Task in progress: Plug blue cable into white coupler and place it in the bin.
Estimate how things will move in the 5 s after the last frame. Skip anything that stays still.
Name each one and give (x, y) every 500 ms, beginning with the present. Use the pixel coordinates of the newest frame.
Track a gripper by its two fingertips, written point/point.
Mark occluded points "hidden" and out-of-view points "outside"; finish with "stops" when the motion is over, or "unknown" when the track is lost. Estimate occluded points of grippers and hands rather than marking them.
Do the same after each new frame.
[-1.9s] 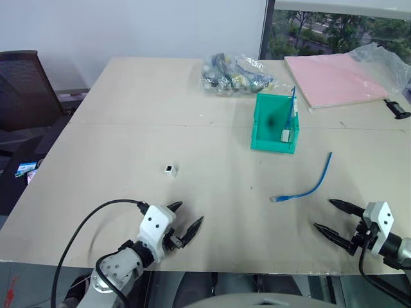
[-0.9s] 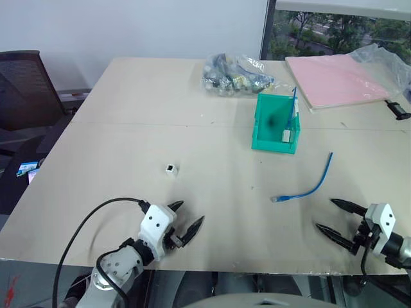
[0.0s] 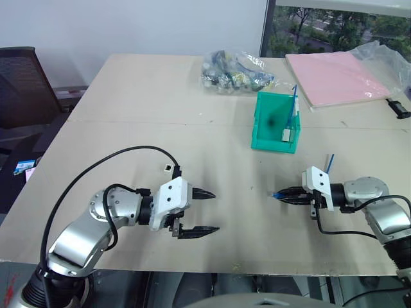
blue network cable: (312, 189) (287, 171) (285, 172) (283, 172) (283, 169) (306, 146) (306, 147) (308, 145) (316, 140) (324, 135) (325, 134)
white coupler: (171, 170) hidden hidden hidden hidden hidden hidden hidden hidden (171, 170) (184, 171)
left gripper: (216, 196)/(220, 228) (209, 180)/(215, 207) (234, 158)/(240, 182) (243, 161)/(245, 182) (247, 171)/(248, 175) (276, 158)/(276, 160) (271, 159)/(274, 166) (259, 158)/(266, 173) (219, 162)/(231, 170) (179, 165)/(196, 167) (177, 167)/(195, 167)
right gripper: (276, 193)/(275, 198) (247, 169)/(247, 175) (290, 172)/(277, 197) (306, 179)/(288, 202) (305, 187)/(289, 208) (279, 162)/(267, 174) (273, 156)/(267, 163) (271, 149)/(269, 153) (280, 144)/(278, 147) (288, 139)/(286, 142) (288, 140)/(285, 143)

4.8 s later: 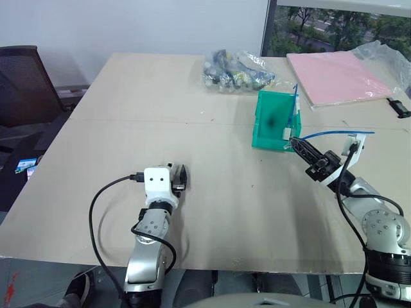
blue network cable: (328, 133) (320, 135) (309, 137) (293, 144) (291, 150) (292, 149) (298, 147) (305, 146) (306, 146) (293, 146) (279, 146)
white coupler: (171, 170) (203, 172) (232, 177) (246, 191) (250, 192) (241, 194) (242, 193) (243, 192) (243, 191) (244, 189) (244, 187)
left gripper: (161, 166)/(183, 164) (201, 168)/(212, 172) (237, 175)/(238, 183) (252, 191)/(250, 200) (257, 189)/(253, 202) (256, 178)/(250, 206) (247, 178)/(252, 203) (239, 177)/(254, 199) (237, 178)/(255, 197) (244, 180)/(254, 195) (252, 182)/(254, 193)
right gripper: (292, 137)/(290, 140) (282, 144)/(279, 147) (269, 154)/(267, 158) (252, 172)/(252, 179) (252, 179)/(251, 186) (253, 176)/(252, 184) (257, 174)/(256, 181) (261, 172)/(260, 178) (262, 170)/(260, 177) (253, 172)/(252, 179) (244, 174)/(244, 181)

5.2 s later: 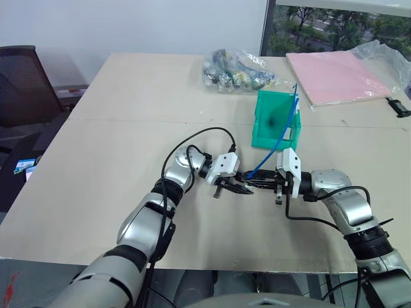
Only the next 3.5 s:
blue network cable: (277, 144) (275, 142) (273, 140) (275, 122) (280, 91) (286, 82) (276, 96) (277, 97)
white coupler: (244, 186) (243, 186) (242, 186) (245, 169) (251, 141) (268, 123) (262, 121) (263, 121)
left gripper: (253, 183)/(254, 193) (252, 183)/(252, 193) (251, 183)/(251, 193) (244, 169)/(248, 181) (234, 143)/(246, 159) (236, 119)/(254, 133) (222, 129)/(241, 141) (179, 168)/(200, 176)
right gripper: (243, 174)/(242, 181) (242, 175)/(242, 182) (242, 176)/(241, 183) (244, 158)/(243, 164) (250, 125)/(249, 130) (274, 103)/(272, 108) (311, 85)/(296, 94) (322, 150)/(306, 167)

